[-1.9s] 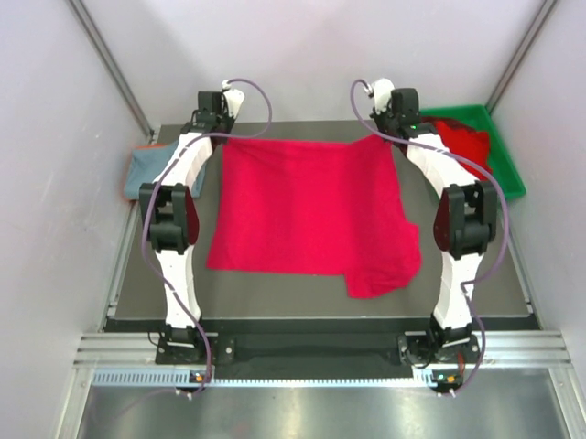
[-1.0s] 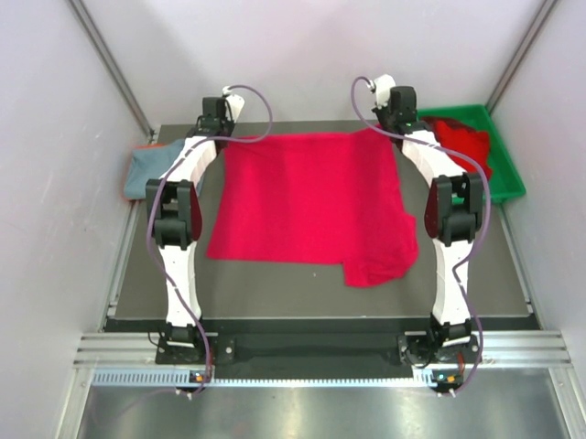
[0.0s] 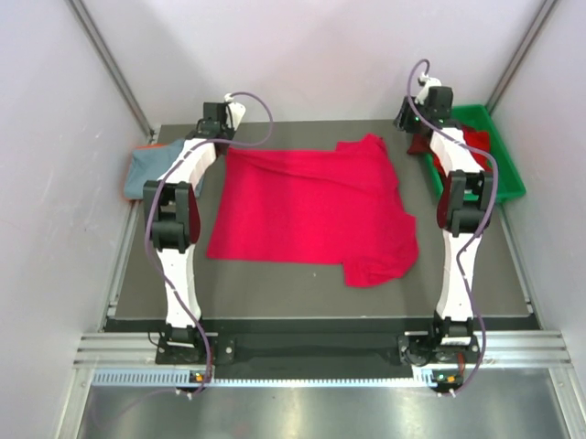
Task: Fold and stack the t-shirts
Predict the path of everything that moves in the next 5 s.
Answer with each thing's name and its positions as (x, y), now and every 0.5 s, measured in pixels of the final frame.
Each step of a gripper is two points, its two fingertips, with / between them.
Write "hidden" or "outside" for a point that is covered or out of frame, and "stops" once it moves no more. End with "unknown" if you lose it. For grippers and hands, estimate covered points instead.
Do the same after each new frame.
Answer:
robot's left gripper: (217, 146)/(217, 146) (229, 152)/(229, 152) (232, 157)/(232, 157) stops
robot's right gripper: (394, 123)/(404, 124) (378, 129)/(386, 133) (371, 145)/(371, 145) (354, 160)/(357, 161) (363, 147)/(372, 149) (370, 158)/(374, 159) (362, 163)/(367, 164) (362, 164)/(366, 165) (364, 166)/(368, 166) stops

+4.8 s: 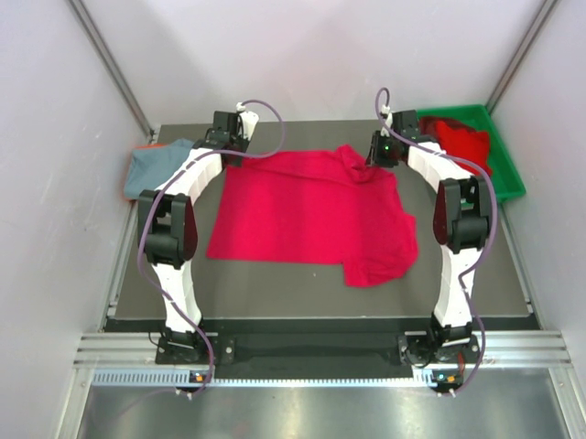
crimson t-shirt: (314, 212) (314, 212) (314, 212) (314, 212) (315, 208) (318, 195) (324, 182) (330, 173) (366, 191) (359, 218) (336, 227)
robot's left gripper: (235, 158)/(235, 158) (235, 160)/(235, 160) (234, 162)/(234, 162) (234, 161)/(234, 161) (230, 152)/(230, 152) (222, 103)/(222, 103) (219, 122)/(219, 122) (198, 106)/(198, 106) (162, 136)/(162, 136) (120, 132)/(120, 132) (193, 144)/(193, 144)
robot's right gripper: (367, 165)/(372, 165) (366, 165)/(370, 166) (362, 169)/(363, 169) (368, 164)/(368, 164) (380, 127)/(380, 127) (402, 90)/(402, 90) (409, 91)/(409, 91) (450, 83)/(450, 83) (543, 143)/(543, 143) outside (495, 91)/(495, 91)

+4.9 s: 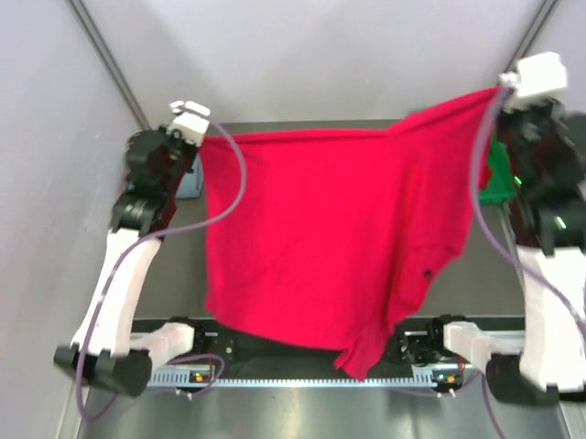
crimson t-shirt: (337, 229) (326, 216) (316, 200) (310, 193) (305, 186) (302, 194) (302, 197) (301, 201) stops
robot's left gripper: (185, 136)/(185, 136) (214, 167)/(214, 167) (205, 128)/(205, 128) (202, 130)/(202, 130) (197, 105)/(197, 105) (199, 143)/(199, 143) (189, 133)/(189, 133) (193, 156)/(193, 156) (195, 167)/(195, 167) (196, 172)/(196, 172) (196, 176)/(196, 176)
robot's right gripper: (515, 88)/(515, 88) (434, 113)/(434, 113) (401, 88)/(401, 88) (392, 101)/(392, 101) (385, 96)/(385, 96) (384, 117)/(384, 117) (385, 119)/(385, 119) (383, 149)/(383, 149) (386, 156)/(386, 156) (385, 169)/(385, 169) (385, 172)/(385, 172)

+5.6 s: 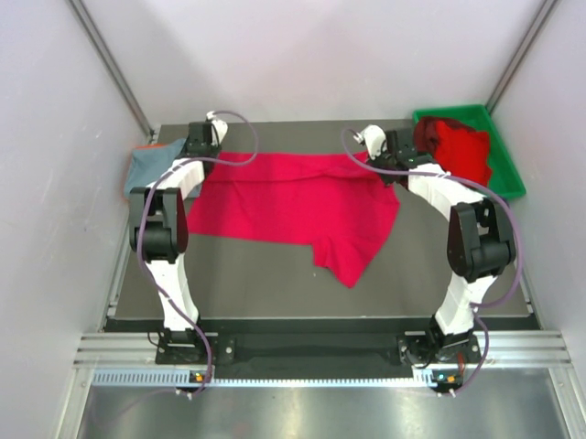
crimson t-shirt: (300, 203) (300, 203) (300, 203) (300, 203) (301, 203) (303, 203) (301, 203) (300, 201) (312, 203) (316, 203) (318, 203)
robot's left gripper: (187, 157)/(201, 164) (214, 156)/(229, 161) (232, 202)/(246, 205) (233, 212)/(247, 214) (236, 211)/(249, 214) (244, 212)/(257, 216) (237, 210)/(250, 215) (214, 208)/(228, 211) (212, 214)/(225, 218) stops
robot's right gripper: (383, 173)/(383, 173) (380, 174)/(390, 167) (364, 193)/(376, 192) (375, 199)/(386, 202) (387, 195)/(398, 200) (397, 190)/(407, 194) (396, 205)/(402, 207) (400, 208)/(400, 208) (414, 203)/(414, 203) (418, 200)/(418, 200) (420, 196)/(424, 197)

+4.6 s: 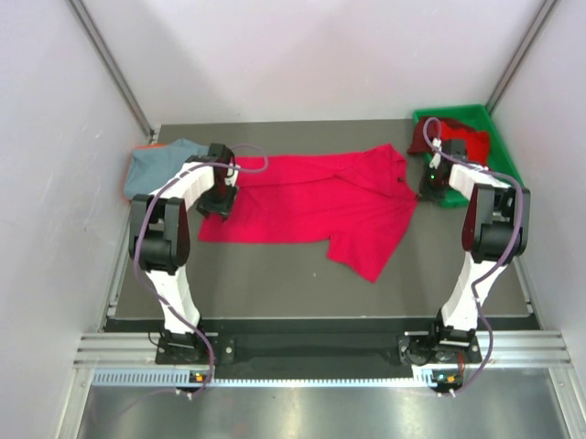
robot's left gripper: (209, 218)/(223, 222) (210, 208)/(224, 212) (220, 209)/(233, 211) (221, 223)/(234, 225) (223, 223)/(236, 226) (224, 223)/(237, 226) (226, 222)/(238, 225) (228, 221)/(240, 223) (228, 218)/(241, 220) (218, 221)/(238, 225) (207, 230)/(224, 240)
robot's right gripper: (419, 200)/(419, 200) (420, 193)/(427, 195) (400, 152)/(408, 152) (353, 170)/(360, 171) (350, 166)/(357, 167) (351, 171)/(351, 171) (351, 181)/(354, 181) (343, 183)/(347, 183) (350, 172)/(354, 171) (365, 197)/(369, 195) (375, 228)/(378, 224)

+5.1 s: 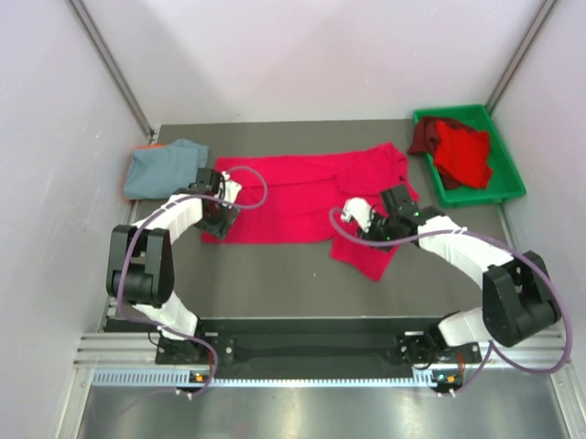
crimson t-shirt: (319, 203) (319, 203) (319, 203) (319, 203) (319, 203) (319, 203) (319, 202) (319, 197) (318, 192) (317, 186) (316, 181)
robot's left gripper: (205, 229)/(222, 238) (199, 217)/(216, 224) (198, 212)/(216, 218) (198, 212)/(216, 218) (186, 218)/(204, 220) (195, 236)/(209, 235) (205, 240)/(205, 240) (203, 211)/(203, 211) (207, 201)/(207, 201) (214, 190)/(214, 190) (212, 183)/(212, 183)
robot's right gripper: (371, 244)/(372, 241) (361, 268)/(361, 264) (374, 283)/(374, 278) (375, 283)/(375, 277) (377, 276)/(377, 276) (377, 269)/(377, 269) (380, 264)/(380, 264) (389, 226)/(389, 226) (397, 195)/(397, 195) (392, 164)/(392, 164) (389, 148)/(389, 148)

